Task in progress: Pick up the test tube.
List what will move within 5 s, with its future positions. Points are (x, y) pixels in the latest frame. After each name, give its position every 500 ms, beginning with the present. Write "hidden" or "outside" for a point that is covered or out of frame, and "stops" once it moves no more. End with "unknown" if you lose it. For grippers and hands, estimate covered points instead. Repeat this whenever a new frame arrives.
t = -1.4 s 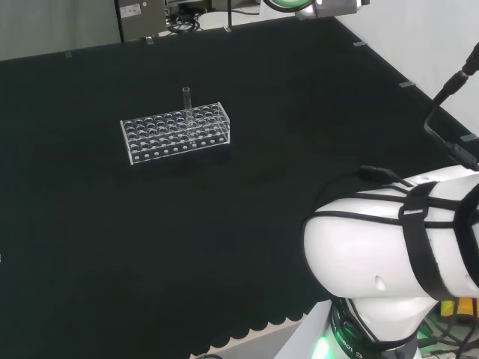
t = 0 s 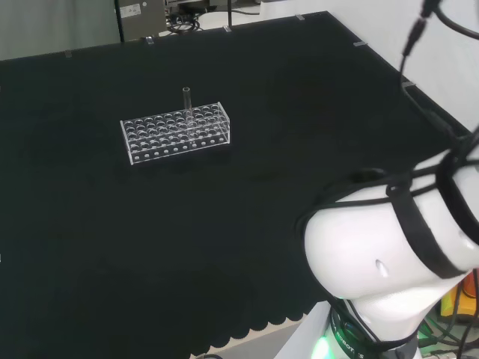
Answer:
robot's hand: outside outside (180, 1) (182, 33) (189, 53) (195, 73) (189, 87) (188, 96) (190, 98) stops

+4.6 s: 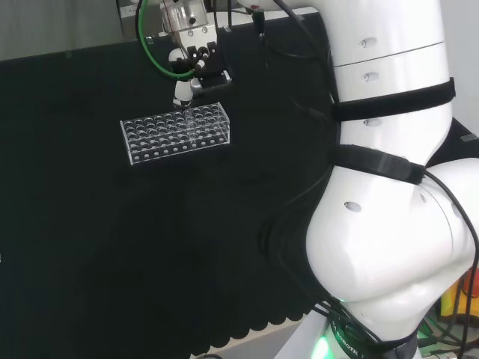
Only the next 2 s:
clear glass test tube: (189, 117) (188, 117) (186, 117) (184, 112) (184, 103)
robot's hand: (189, 99) (189, 101) (180, 102) (185, 95) (187, 82)

